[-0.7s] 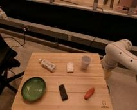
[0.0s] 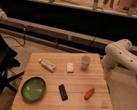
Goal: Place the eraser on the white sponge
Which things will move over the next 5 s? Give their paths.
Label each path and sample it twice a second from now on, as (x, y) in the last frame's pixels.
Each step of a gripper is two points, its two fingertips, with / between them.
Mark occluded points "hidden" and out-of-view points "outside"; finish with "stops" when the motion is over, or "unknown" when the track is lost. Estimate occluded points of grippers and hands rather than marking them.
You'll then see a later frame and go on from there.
robot's right gripper: (106, 79)/(102, 64) (106, 79)/(102, 64) (106, 79)/(102, 64) (102, 80)/(98, 64) (98, 80)/(94, 65) (97, 81)/(91, 66) (94, 81)/(89, 66) (93, 81)/(84, 67) (82, 82)/(68, 74) (82, 84)/(68, 75) (79, 85)/(64, 78)

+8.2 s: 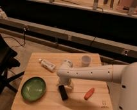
black rectangular eraser: (63, 92) (63, 92) (63, 92) (64, 91) (64, 90) (64, 88) (65, 87) (65, 86) (66, 84) (67, 82) (69, 80)
robot's right gripper: (72, 89)/(58, 86) (72, 89)/(57, 87) (70, 92)/(57, 91) (64, 93)/(61, 92) (65, 92)/(61, 91) (64, 91)/(63, 90) (65, 89)/(63, 89) (66, 84)/(64, 84) (68, 83)/(66, 83) (71, 82)/(62, 81) (72, 80)/(65, 79)

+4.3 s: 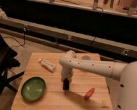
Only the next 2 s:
black rectangular eraser: (66, 83) (69, 80) (69, 79) (69, 77) (68, 76)
robot's right gripper: (70, 83)/(63, 82) (73, 80)/(65, 79) (71, 79)/(67, 78) (70, 77)/(67, 77) (70, 73)/(67, 72)

